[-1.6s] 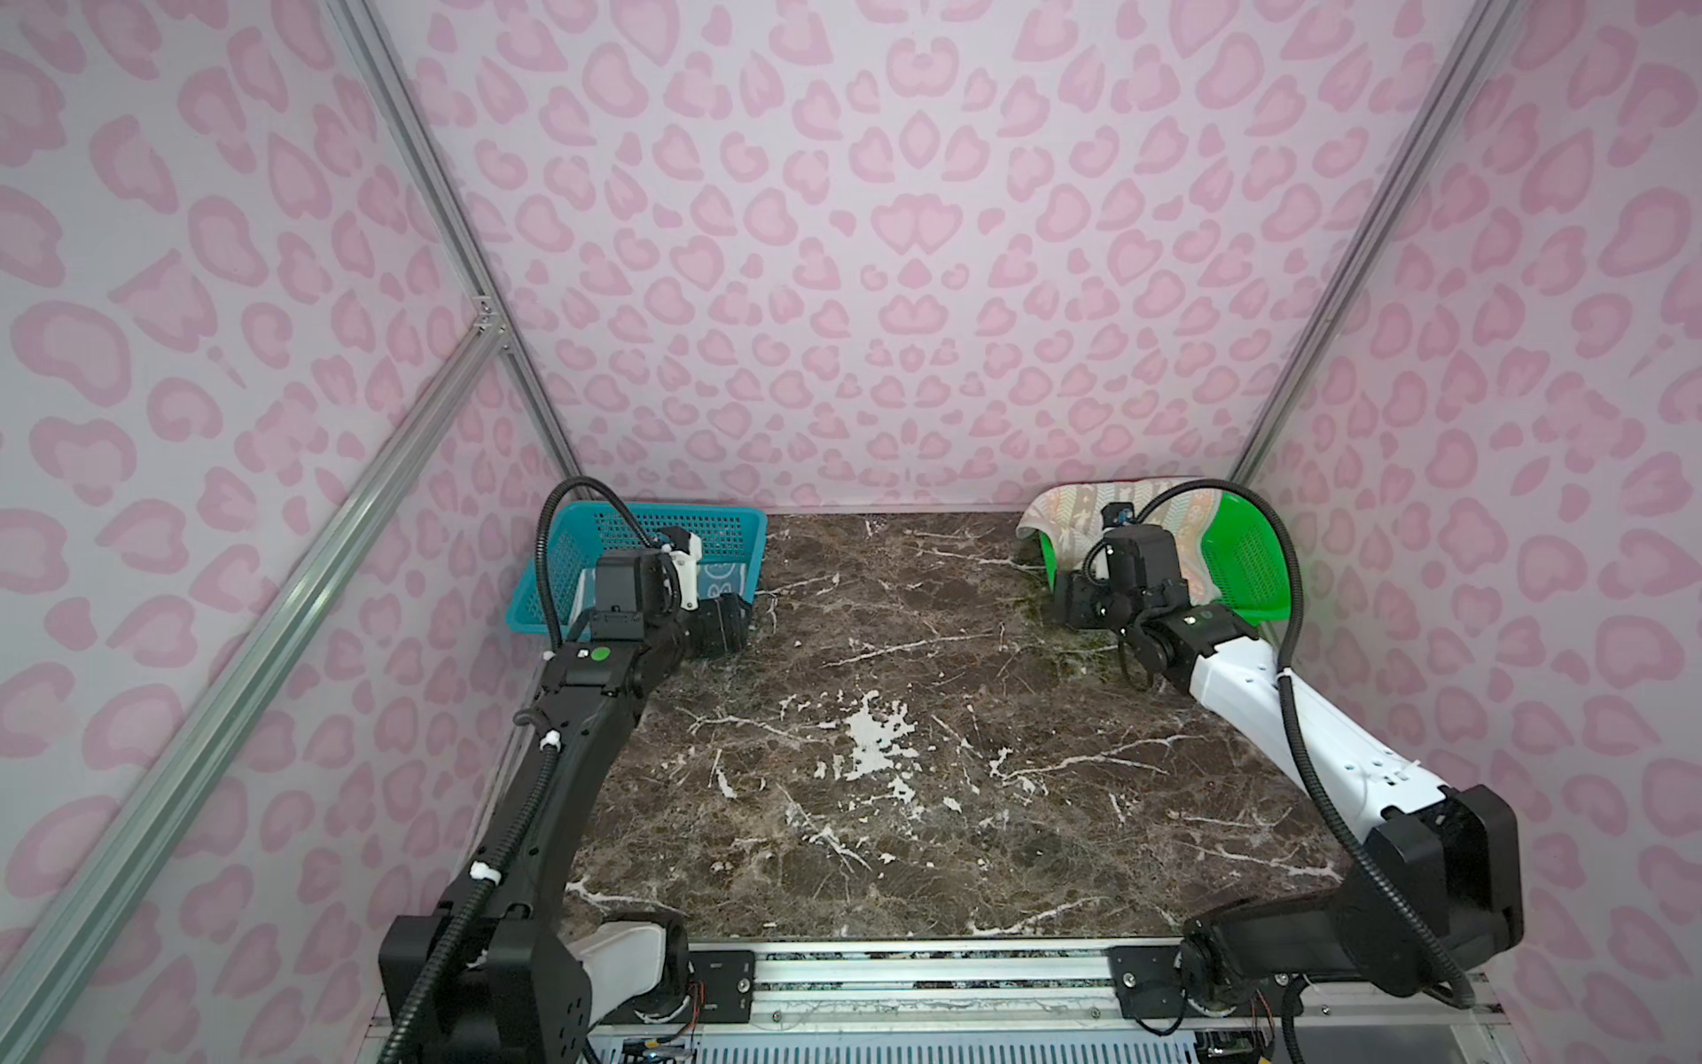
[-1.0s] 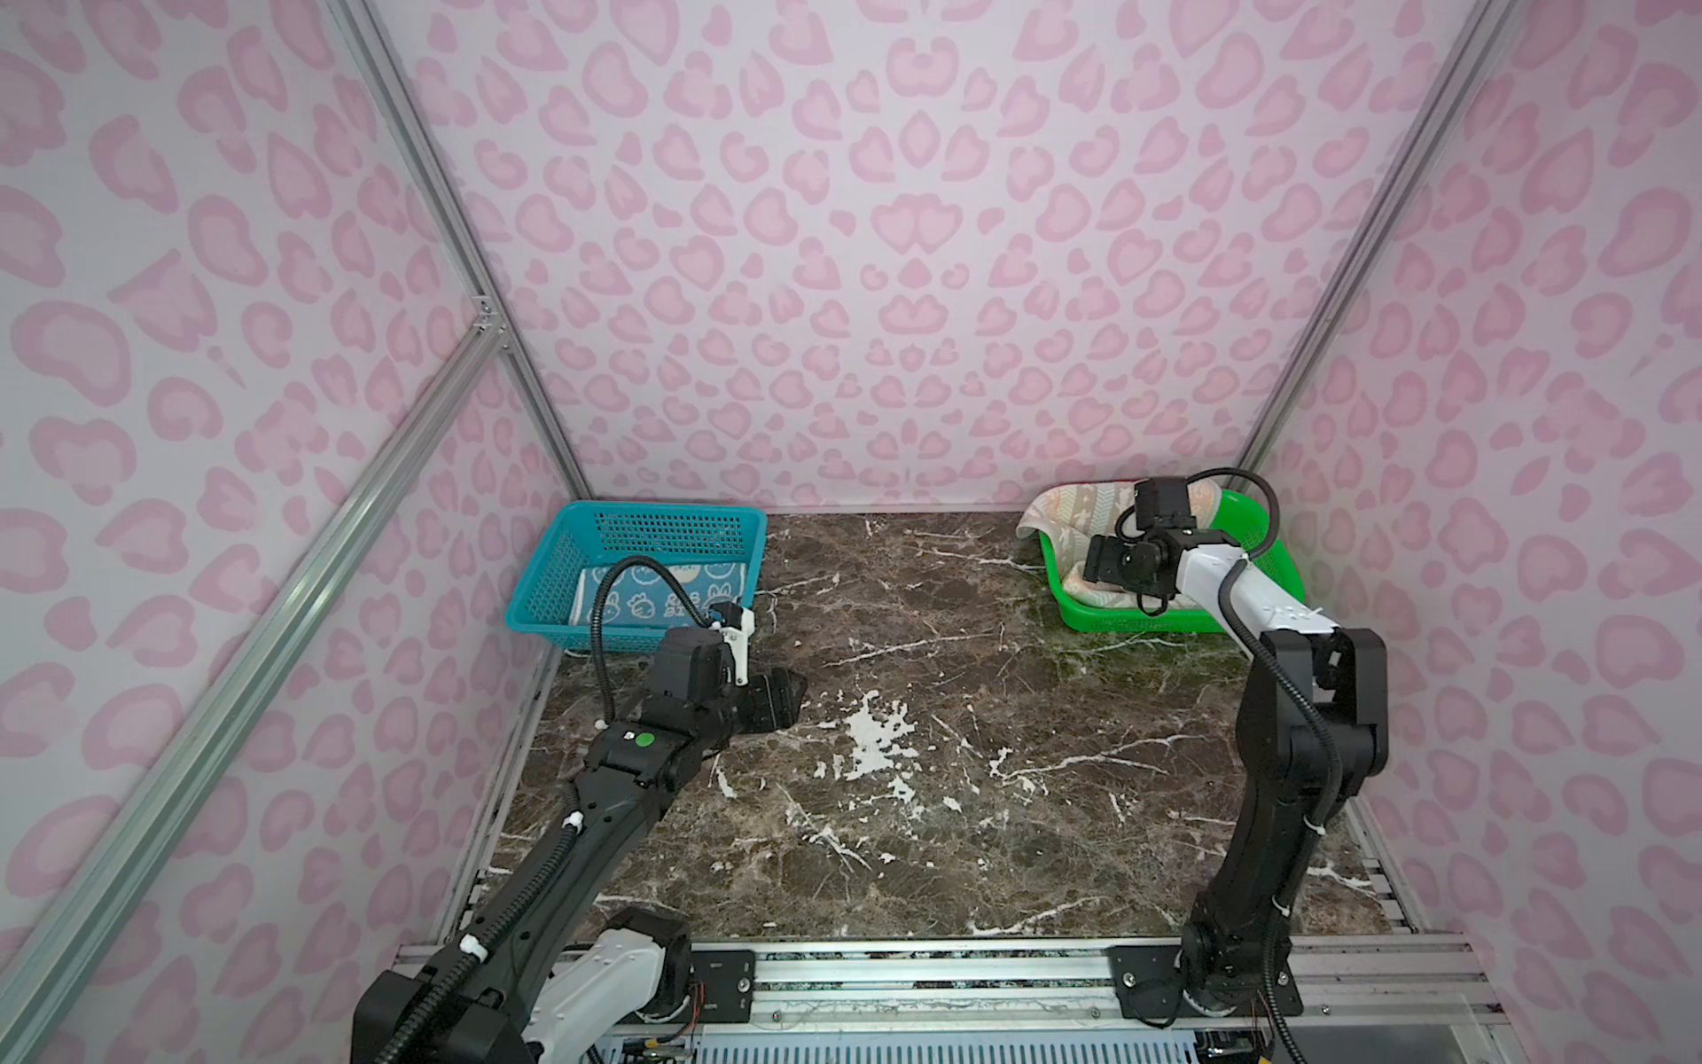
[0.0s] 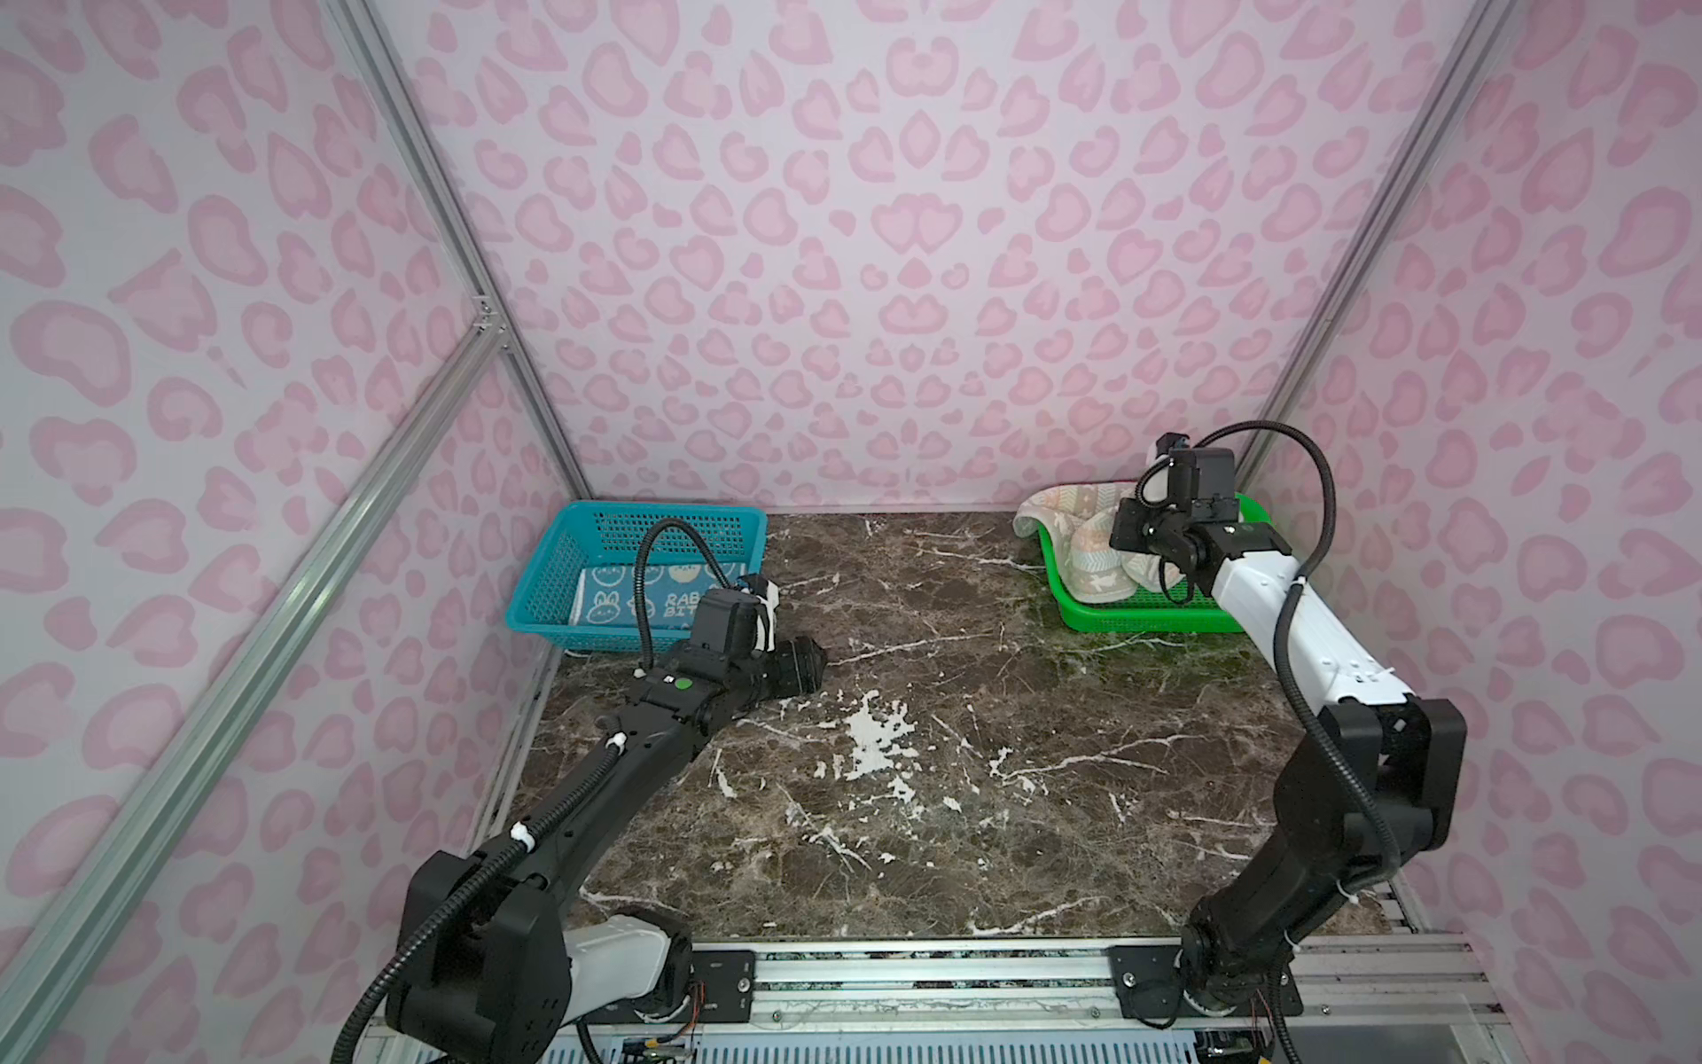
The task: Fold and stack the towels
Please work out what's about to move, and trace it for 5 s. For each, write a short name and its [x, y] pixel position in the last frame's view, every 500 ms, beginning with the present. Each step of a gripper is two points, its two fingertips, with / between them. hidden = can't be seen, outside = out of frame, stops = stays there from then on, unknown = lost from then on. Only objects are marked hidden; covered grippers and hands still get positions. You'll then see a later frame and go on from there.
pastel striped towel: [1112, 537] [987, 582] [863, 627] [896, 688] [906, 702] [910, 702] [910, 702] [910, 702] [920, 681] [960, 665] [977, 660]
robot's left gripper: [781, 661]/[824, 655] [763, 637]/[809, 630] [678, 634]/[731, 622] [715, 657]/[765, 648] [672, 678]/[721, 657] [606, 741]/[651, 701] [614, 758]/[655, 716] [620, 758]/[661, 716] [709, 698]/[752, 682] [820, 674]/[862, 685] [856, 678]/[894, 693]
robot's right gripper: [1125, 519]/[1126, 519] [1028, 455]/[1029, 455] [917, 518]/[918, 517] [1019, 590]/[1048, 579] [867, 657]/[892, 626] [749, 730]/[770, 695] [729, 739]/[744, 714] [755, 691]/[756, 690] [847, 599]/[848, 598] [966, 579]/[966, 579] [1025, 570]/[1026, 570]

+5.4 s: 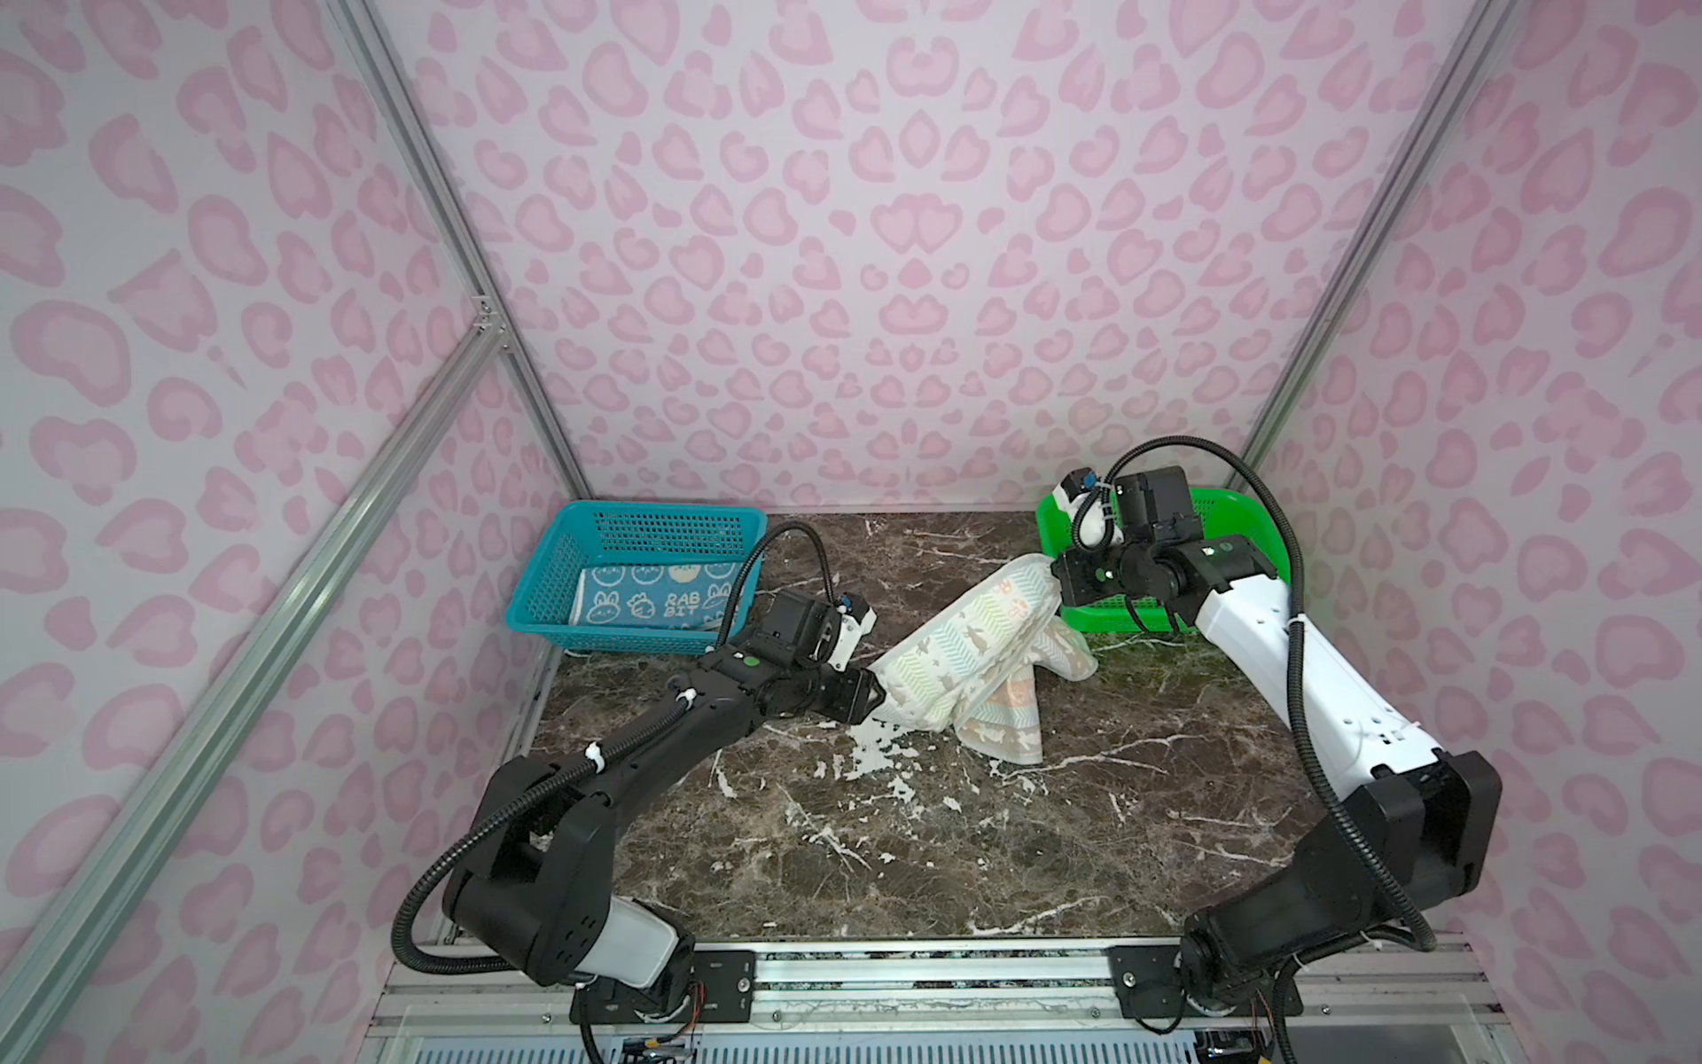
pastel striped towel: [981, 657] [976, 662] [936, 591] [933, 636] [921, 649] [908, 661] [905, 689] [906, 703] stops
robot's left gripper: [857, 684]/[883, 694] [859, 692]/[860, 692] [793, 534]/[793, 534] [751, 567]/[751, 568] [774, 471]/[774, 471] [806, 505]/[806, 505] [805, 595]/[805, 595] [807, 693]/[807, 693] [793, 724]/[801, 730] [767, 722]/[799, 743] [740, 701]/[789, 724]
robot's right gripper: [1054, 569]/[1055, 568] [1060, 576]/[1061, 575] [1067, 527]/[1068, 526] [1147, 549]/[1148, 547] [1097, 466]/[1098, 466] [1027, 512]/[1028, 511] [1013, 637]/[1014, 637] [1012, 721]/[1013, 720] [1003, 764]/[1005, 756] [1014, 783]/[1021, 750] [998, 737]/[1022, 707]

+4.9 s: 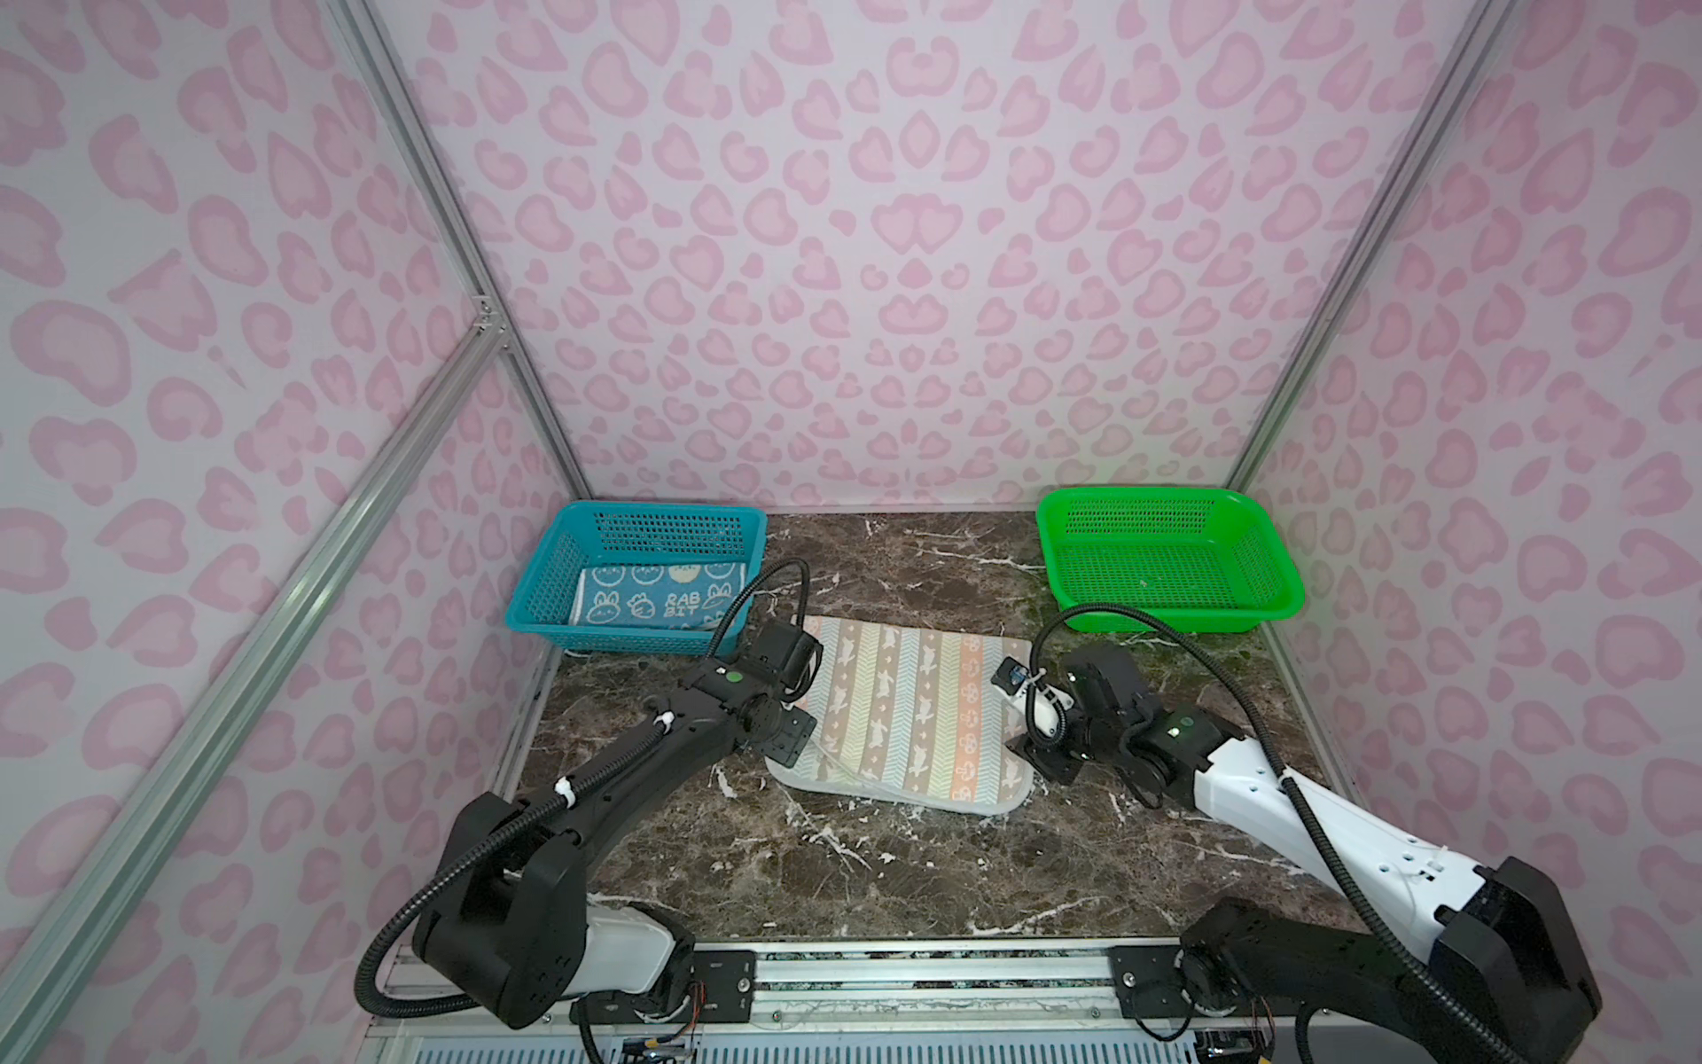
robot's left gripper: [747, 708]/[792, 732] [733, 684]/[780, 697] [810, 724]/[810, 724] [819, 777]/[819, 777] [828, 798]/[828, 798] [792, 685]/[825, 681] [778, 655]/[813, 649] [785, 656]/[809, 653] [793, 644]/[811, 641] [801, 639]/[803, 639] [810, 611]/[812, 611]
robot's right gripper: [1008, 746]/[1029, 712] [974, 752]/[996, 738] [979, 777]/[994, 770] [994, 787]/[1010, 781] [1012, 786]/[1030, 779] [1034, 680]/[1060, 684] [1027, 658]/[1047, 664] [1017, 651]/[1034, 656] [1017, 649]/[1031, 653] [1022, 644]/[1023, 644] [1024, 626]/[1025, 626]

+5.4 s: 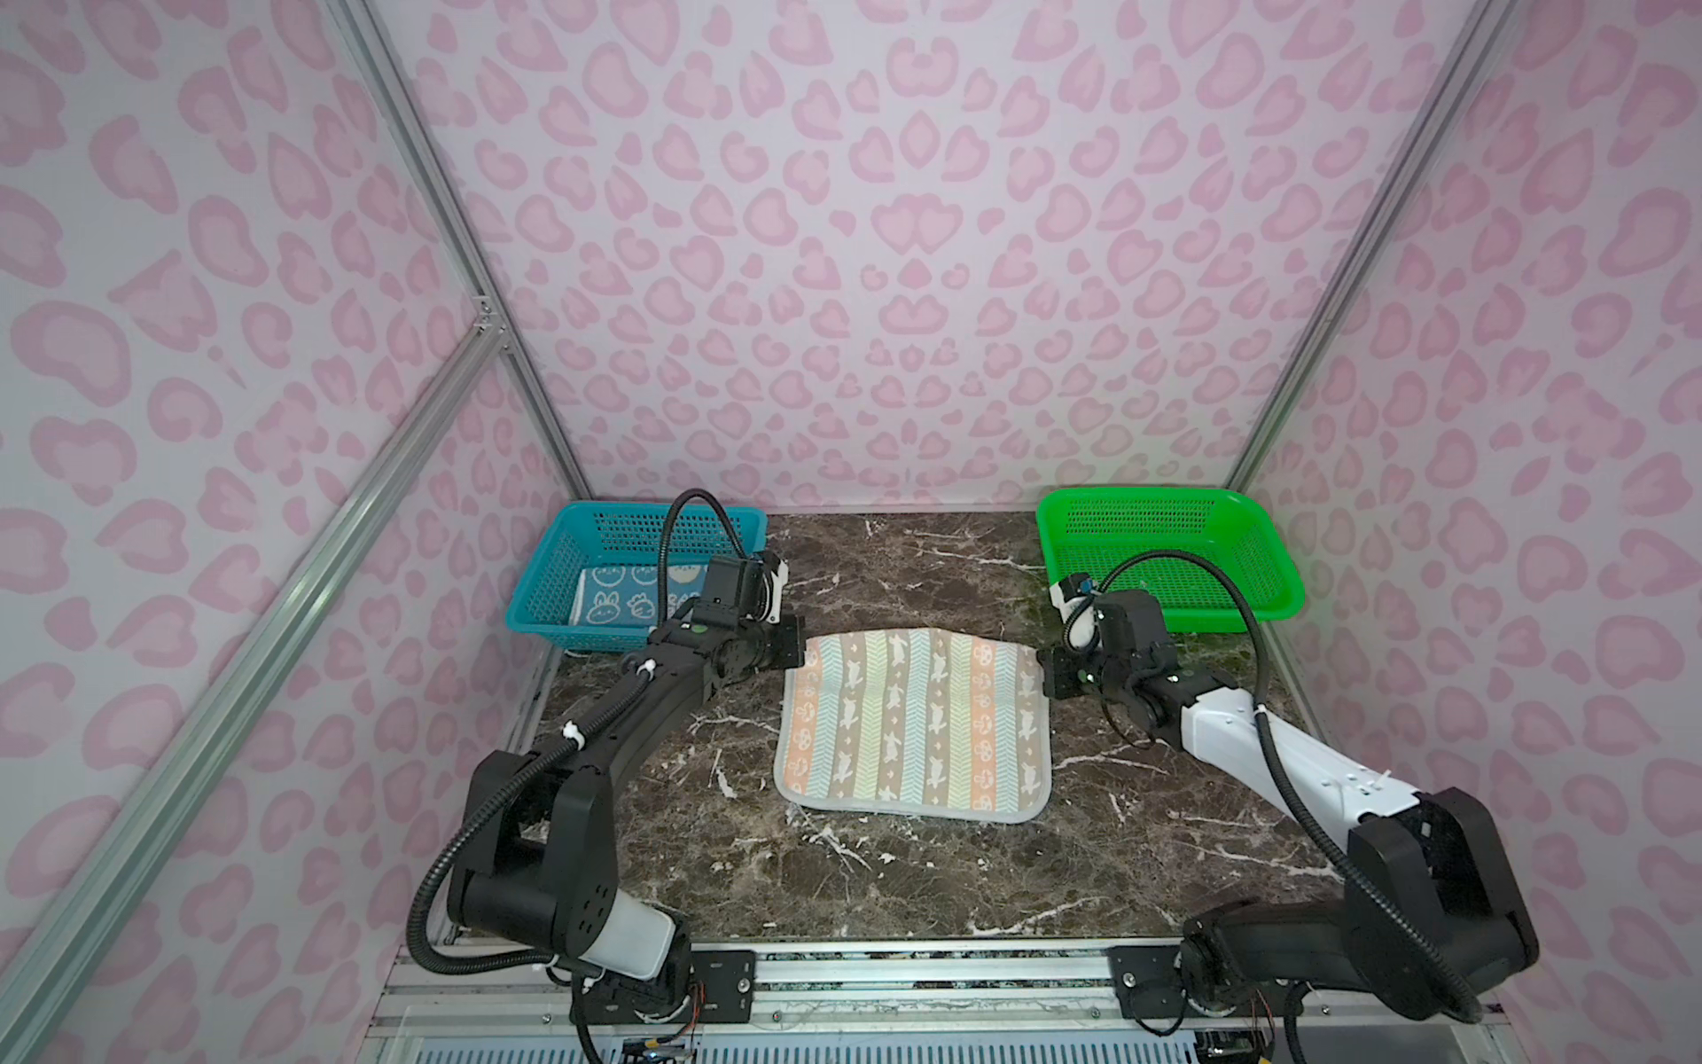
pastel striped towel: [915, 726] [915, 750] [912, 758] [910, 766] [908, 770] [907, 771] [907, 770] [901, 765] [891, 759] stops
robot's left gripper: [799, 637]/[800, 637] [785, 691]/[787, 691] [778, 732]/[779, 732] [777, 757]/[778, 757] [754, 762]/[779, 753] [787, 709]/[818, 702] [818, 753]/[831, 749] [802, 728]/[823, 723] [828, 746]/[846, 741] [800, 780]/[813, 775] [762, 727]/[797, 716]
robot's right gripper: [1037, 656]/[1038, 655] [1050, 711]/[1051, 711] [1044, 758]/[1045, 758] [1040, 799]/[1041, 799] [1043, 792]/[1057, 793] [1005, 756]/[1024, 755] [984, 775]/[998, 774] [996, 744]/[1011, 744] [956, 770]/[969, 767] [983, 794]/[995, 793] [952, 765]/[987, 744]

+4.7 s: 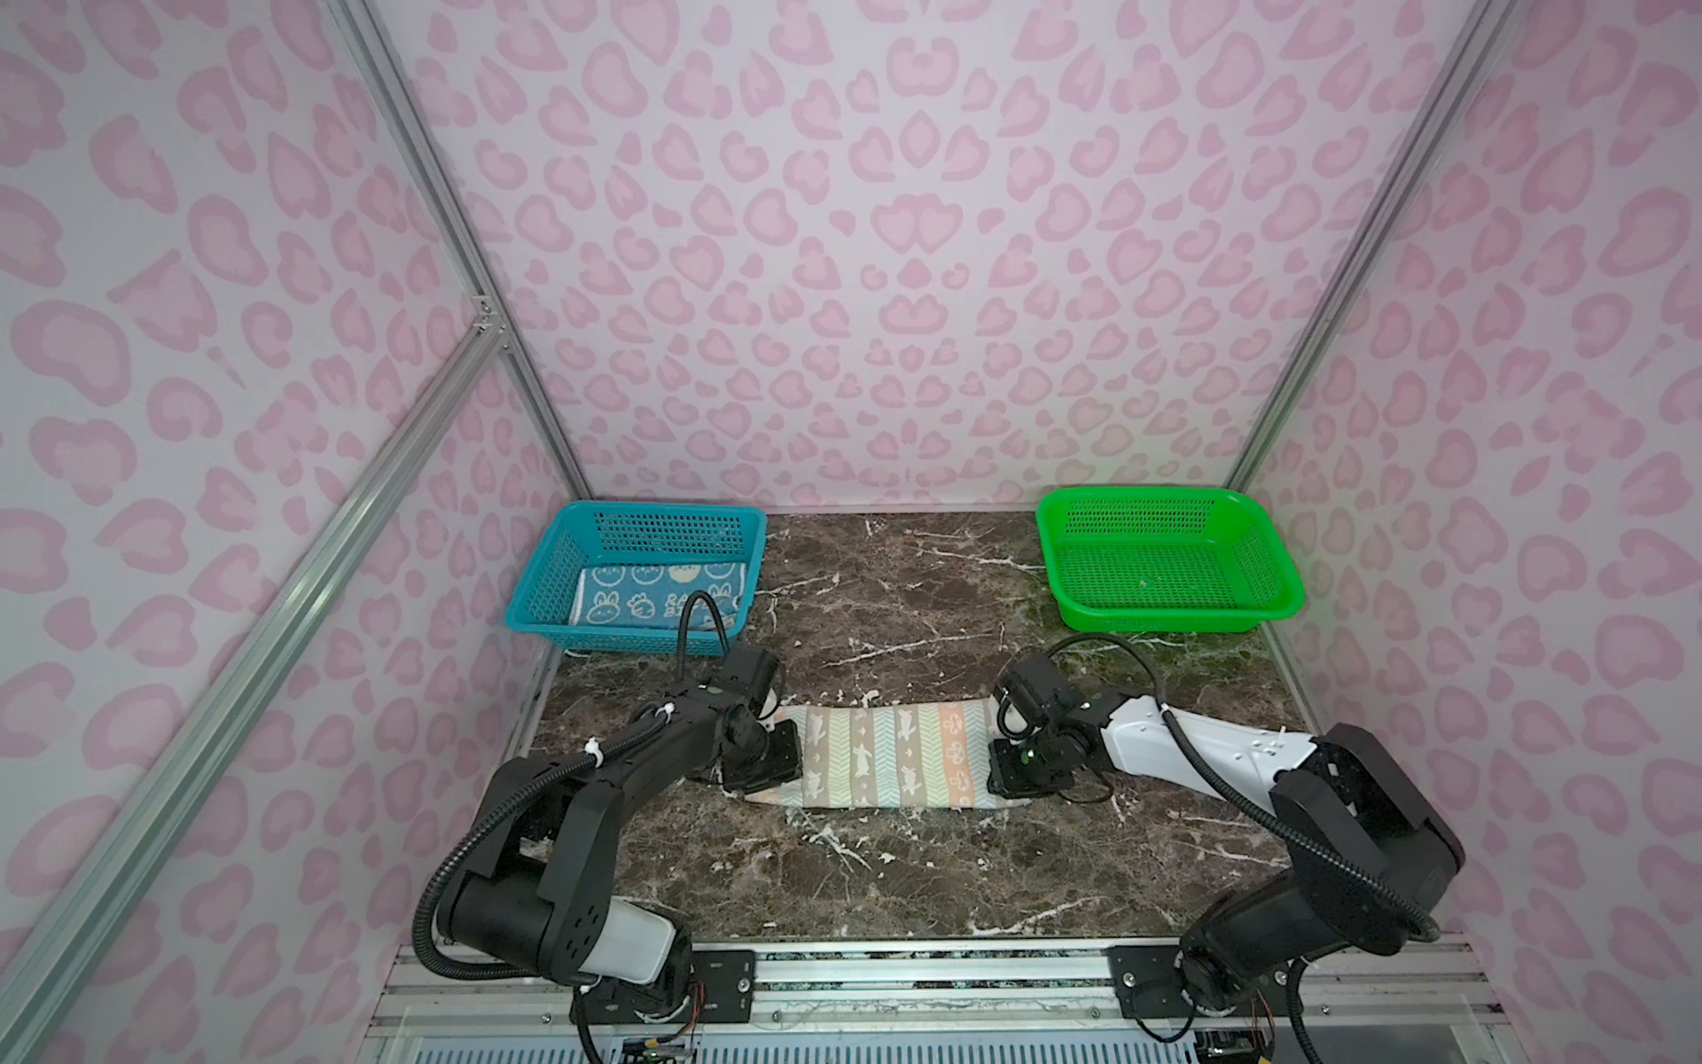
pastel striped towel: [888, 755] [888, 755] [888, 755] [891, 755] [899, 754] [907, 753] [910, 753] [910, 753] [908, 753] [896, 742] [864, 692]
robot's left gripper: [782, 774]/[800, 768] [727, 710]/[774, 690] [670, 756]/[718, 711] [680, 762]/[725, 717] [724, 778]/[768, 735] [759, 777]/[795, 733] [796, 756]/[823, 721] [807, 735]/[808, 734] [803, 733]/[804, 731] [803, 705]/[805, 704] [798, 630]/[800, 629]
robot's right gripper: [990, 788]/[1003, 787] [921, 779]/[953, 737] [851, 817]/[861, 763] [837, 796]/[843, 767] [856, 770]/[857, 768] [860, 765]/[861, 763] [859, 765]/[860, 762] [855, 771]/[866, 745] [830, 745]/[846, 723] [842, 790]/[854, 769] [861, 768]/[881, 744]

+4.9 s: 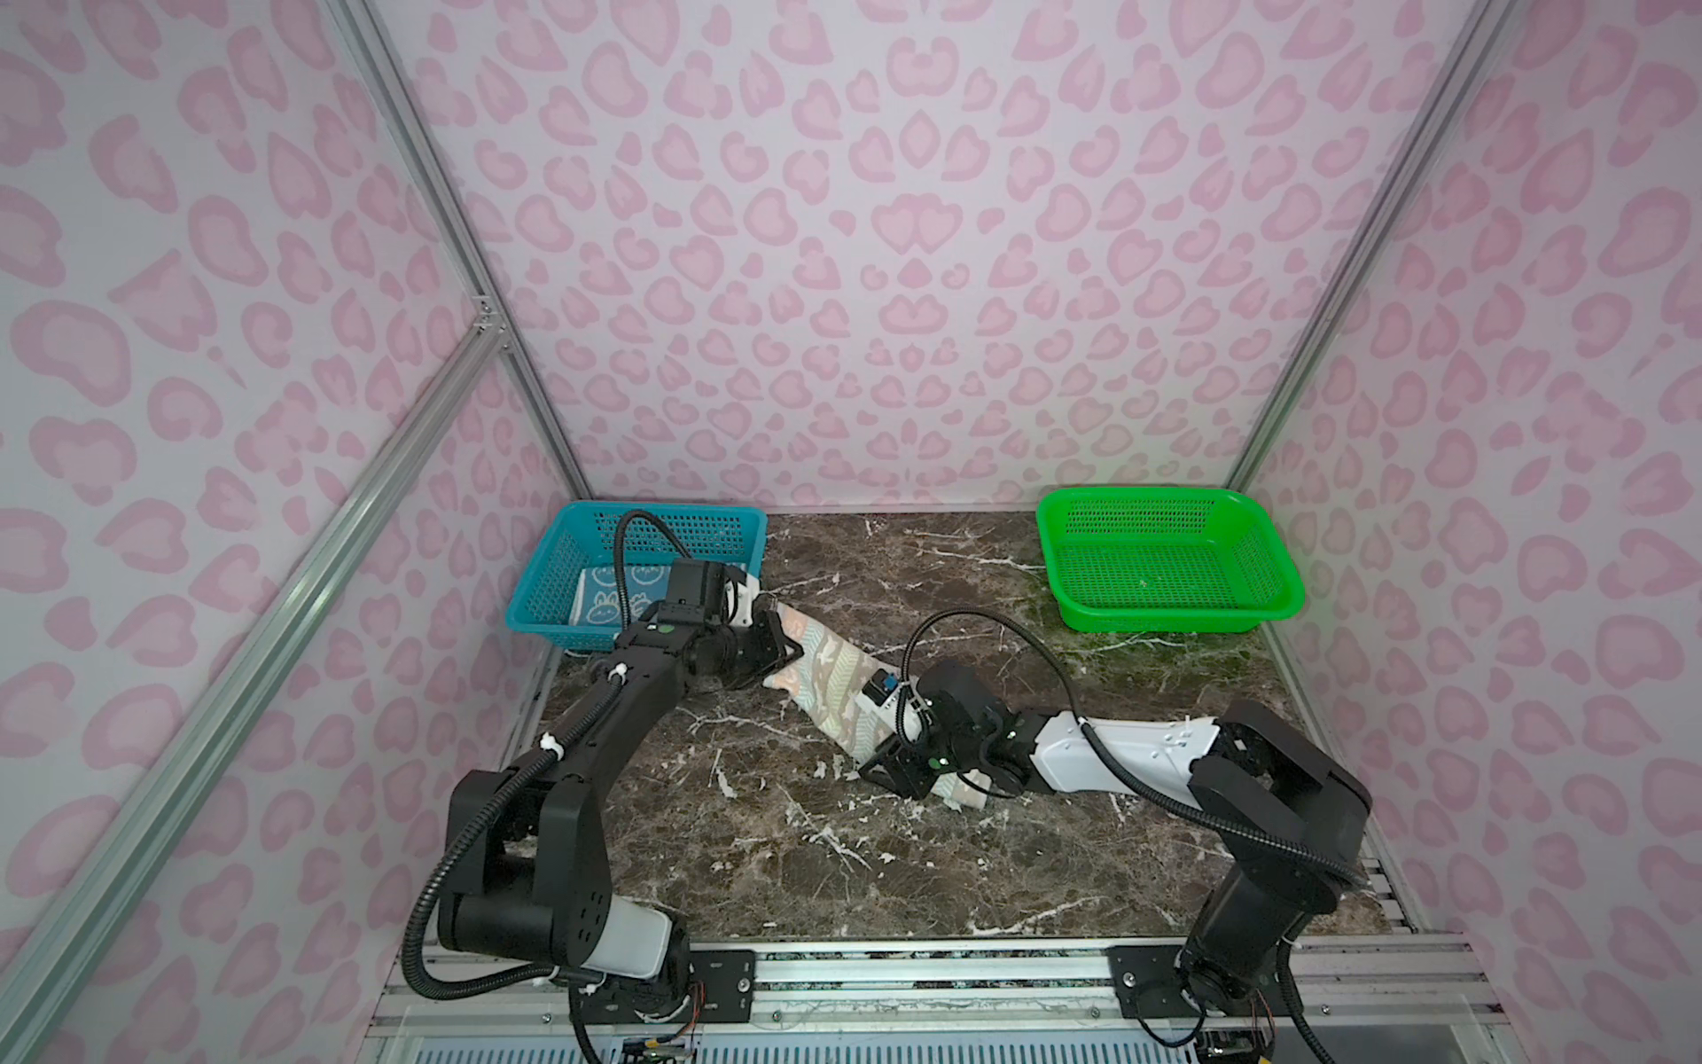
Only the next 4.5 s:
pastel striped towel: [875, 710] [818, 617] [765, 577] [717, 578] [689, 583] [675, 583] [662, 583] stops
robot's left gripper: [798, 650]/[800, 649] [767, 538]/[768, 537] [678, 519]/[680, 519] [604, 543]/[607, 543] [574, 549]/[577, 549] [546, 543]/[548, 543] [541, 547]/[543, 546] [526, 547]/[557, 544] [555, 539]/[590, 532] [655, 545]/[655, 545]
robot's right gripper: [861, 773]/[877, 753] [859, 726]/[902, 682] [861, 706]/[907, 661] stops

